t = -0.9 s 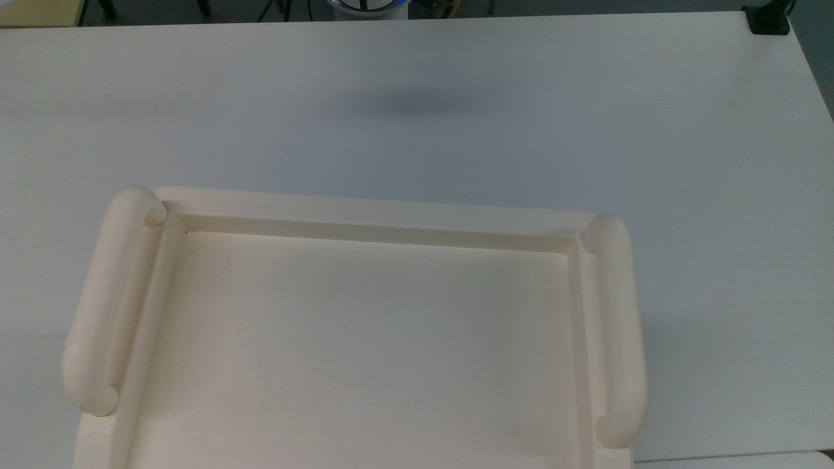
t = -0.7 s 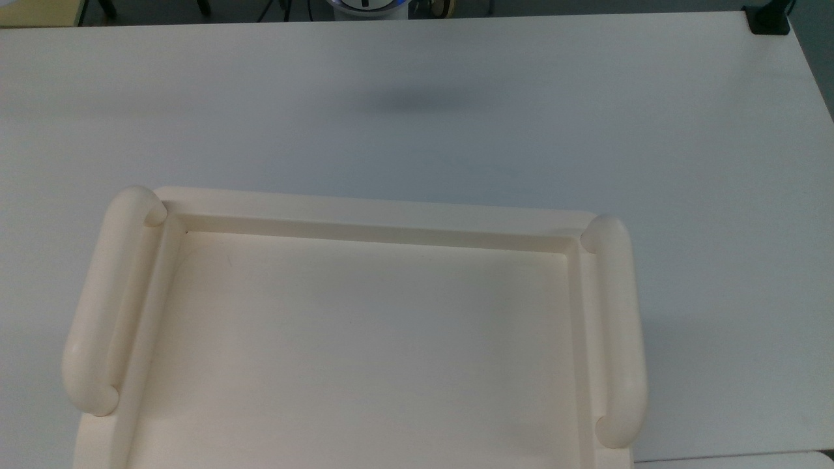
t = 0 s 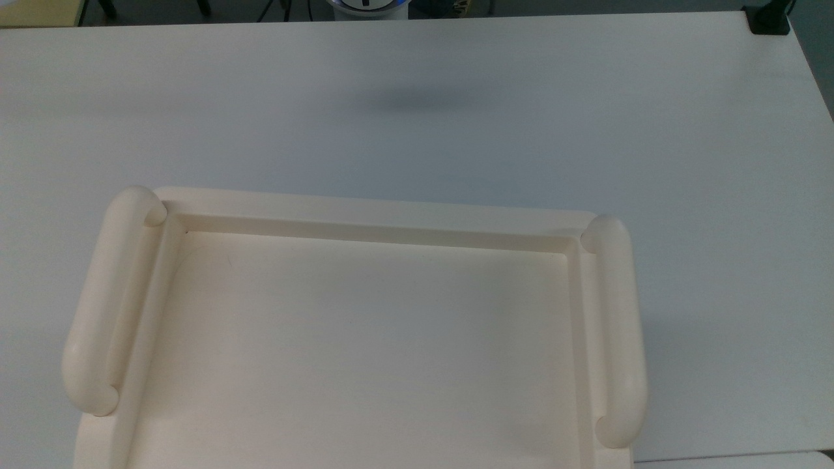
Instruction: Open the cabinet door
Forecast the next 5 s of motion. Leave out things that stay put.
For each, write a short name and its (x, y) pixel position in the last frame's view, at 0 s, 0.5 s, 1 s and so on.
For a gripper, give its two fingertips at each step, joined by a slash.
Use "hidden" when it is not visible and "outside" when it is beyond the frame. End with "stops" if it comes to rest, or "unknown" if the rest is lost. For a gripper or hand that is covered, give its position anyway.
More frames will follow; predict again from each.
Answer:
gripper: (315, 14)/(385, 11) (315, 14)/(385, 11) (316, 15)/(386, 11) (323, 29)/(394, 25) (371, 111)/(454, 103) (429, 210)/(519, 206) (444, 247)/(538, 247) (459, 256)/(522, 259) (483, 259)/(527, 261) (497, 260)/(517, 261) (501, 259)/(516, 260)

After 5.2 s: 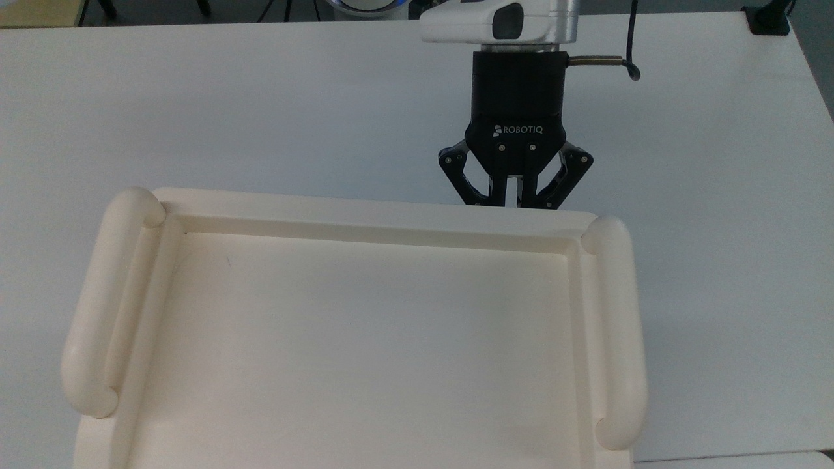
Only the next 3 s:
cream cabinet door: hidden (383, 231) (358, 193) (324, 158) (294, 143) (280, 138) (276, 137)
gripper: (501, 257)/(516, 258) (499, 215)/(514, 215) (442, 133)/(473, 132) (333, 28)/(411, 30) outside outside outside

